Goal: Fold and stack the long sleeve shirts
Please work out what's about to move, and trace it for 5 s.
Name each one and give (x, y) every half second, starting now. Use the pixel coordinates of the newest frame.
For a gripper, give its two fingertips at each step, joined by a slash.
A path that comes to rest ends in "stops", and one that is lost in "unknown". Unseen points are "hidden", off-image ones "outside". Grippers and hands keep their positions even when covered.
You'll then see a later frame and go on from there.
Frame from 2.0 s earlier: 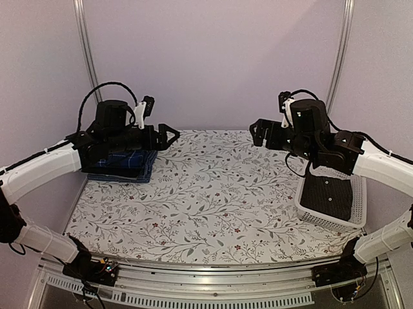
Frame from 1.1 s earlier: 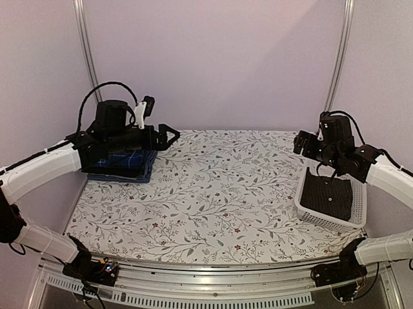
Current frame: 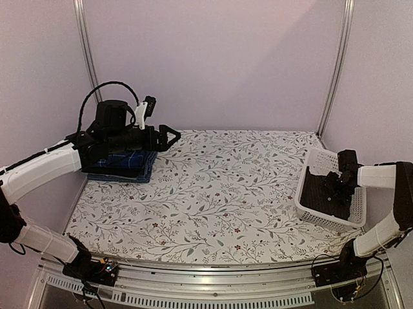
dark pinstriped long sleeve shirt: (326, 194) (322, 191) (320, 174) (312, 134) (242, 128) (229, 145) (223, 164) (223, 167) (223, 168) (214, 166) (221, 164)
robot's left gripper: (160, 135)/(180, 136) (160, 135)/(180, 136) (160, 135)/(180, 136) (162, 134)/(181, 135) (160, 131)/(180, 131) (164, 146)/(182, 147) (198, 198)/(214, 202) (216, 197)/(221, 197) (225, 155)/(225, 155) (226, 110)/(226, 110) (223, 73)/(223, 73)
robot's right gripper: (325, 185)/(339, 197) (332, 188)/(333, 188) (337, 158)/(337, 158) (316, 91)/(316, 91) (258, 57)/(258, 57) (225, 133)/(241, 133) (248, 161)/(264, 160) (251, 177)/(266, 175) (250, 179)/(266, 177) (237, 181)/(256, 174) (227, 178)/(247, 172)

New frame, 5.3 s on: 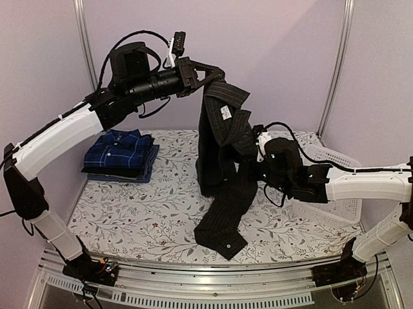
dark pinstriped long sleeve shirt: (225, 162) (225, 132) (216, 138) (211, 176) (216, 185) (217, 189) stops
white plastic basket: (327, 186) (327, 186) (327, 186) (327, 186) (327, 186) (327, 186) (331, 187) (341, 189) stops
robot's left gripper: (217, 70)/(217, 70) (165, 43)/(165, 43) (141, 43)/(141, 43) (180, 135)/(182, 133) (161, 153)/(172, 148) (148, 187)/(159, 183) (157, 193)/(166, 190) (161, 192)/(166, 190) (157, 199)/(167, 196) (159, 212)/(170, 209) (161, 214)/(165, 213)
robot's right gripper: (242, 157)/(245, 157) (272, 85)/(272, 85) (252, 67)/(253, 67) (251, 153)/(252, 153) (260, 164)/(263, 165) (258, 163)/(273, 163) (260, 178)/(280, 177) (277, 192)/(298, 194) (261, 198)/(284, 198) (245, 216)/(264, 213) (252, 214)/(255, 214)

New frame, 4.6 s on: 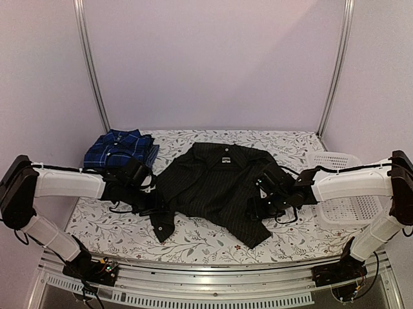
dark pinstriped long sleeve shirt: (217, 189) (217, 188) (220, 178) (222, 165) (224, 156) (228, 172) stops
robot's left gripper: (159, 212)/(169, 209) (162, 204)/(162, 204) (142, 135)/(142, 135) (131, 75)/(131, 75) (139, 66)/(139, 66) (166, 114)/(167, 114) (168, 128)/(181, 125) (174, 167)/(188, 165) (186, 206)/(197, 206) (189, 210)/(199, 211) (197, 205)/(197, 205)
robot's right gripper: (246, 214)/(261, 213) (255, 210)/(255, 210) (283, 160)/(283, 160) (314, 103)/(314, 103) (317, 96)/(317, 96) (292, 118)/(301, 116) (271, 140)/(290, 137) (261, 176)/(281, 174) (259, 213)/(275, 211) (259, 224)/(274, 224) (261, 224)/(266, 224)

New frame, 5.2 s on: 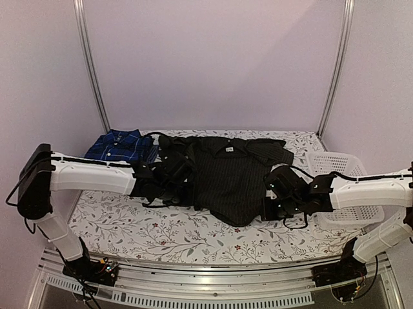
dark pinstriped long sleeve shirt: (226, 174) (225, 170) (223, 169) (222, 166) (223, 170) (225, 187) (224, 193) (220, 199) (219, 206) (219, 205) (219, 198)
robot's left gripper: (193, 199)/(193, 199) (190, 210)/(195, 210) (190, 212)/(201, 211) (196, 203)/(196, 203) (182, 189)/(182, 189) (164, 206)/(164, 206) (150, 198)/(150, 198) (154, 212)/(154, 212) (147, 210)/(158, 206) (182, 213)/(192, 210) (191, 198)/(200, 194)
robot's right gripper: (260, 213)/(261, 213) (262, 193)/(262, 193) (255, 182)/(256, 182) (258, 174)/(258, 174) (268, 165)/(268, 165) (277, 226)/(278, 226) (284, 237)/(284, 237) (276, 220)/(278, 219) (254, 230)/(270, 223) (238, 221)/(251, 219) (233, 199)/(244, 198)

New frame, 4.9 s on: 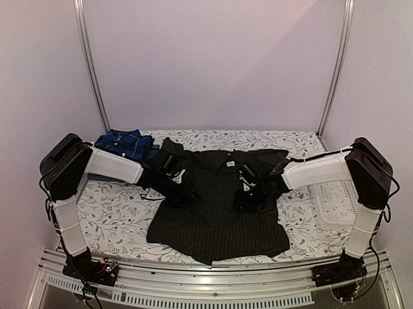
dark pinstriped long sleeve shirt: (219, 201) (221, 187) (219, 189) (218, 198) (216, 205) (216, 205) (217, 204) (221, 202) stops
robot's left gripper: (191, 205)/(200, 201) (192, 192)/(201, 188) (190, 210)/(200, 207) (176, 227)/(186, 224) (186, 207)/(198, 204) (204, 213)/(215, 211) (204, 215)/(215, 214) (207, 218)/(218, 217) (208, 224)/(219, 223) (207, 225)/(218, 224) (206, 226)/(217, 226)
robot's right gripper: (235, 208)/(246, 207) (233, 194)/(246, 192) (241, 221)/(254, 217) (233, 251)/(247, 245) (242, 170)/(256, 170) (243, 177)/(255, 176) (245, 167)/(248, 167) (248, 141)/(248, 141) (241, 138)/(249, 142) (221, 158)/(228, 158) (213, 165)/(217, 165)

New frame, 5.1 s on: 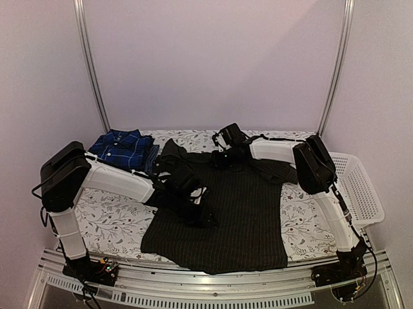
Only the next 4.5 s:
robot's left gripper: (206, 226)/(217, 226) (204, 227)/(215, 227) (203, 228)/(214, 227) (203, 228)/(214, 227) (202, 228)/(213, 227) (200, 226)/(211, 226) (200, 226)/(211, 226) (199, 226)/(211, 226) (199, 225)/(210, 225) (196, 219)/(207, 218)
robot's right gripper: (211, 164)/(215, 164) (213, 139)/(221, 141) (212, 128)/(226, 130) (226, 148)/(231, 148) (233, 146)/(237, 146) (237, 141)/(246, 142) (232, 141)/(238, 140) (232, 154)/(233, 154) (237, 140)/(242, 141) (233, 138)/(247, 141)

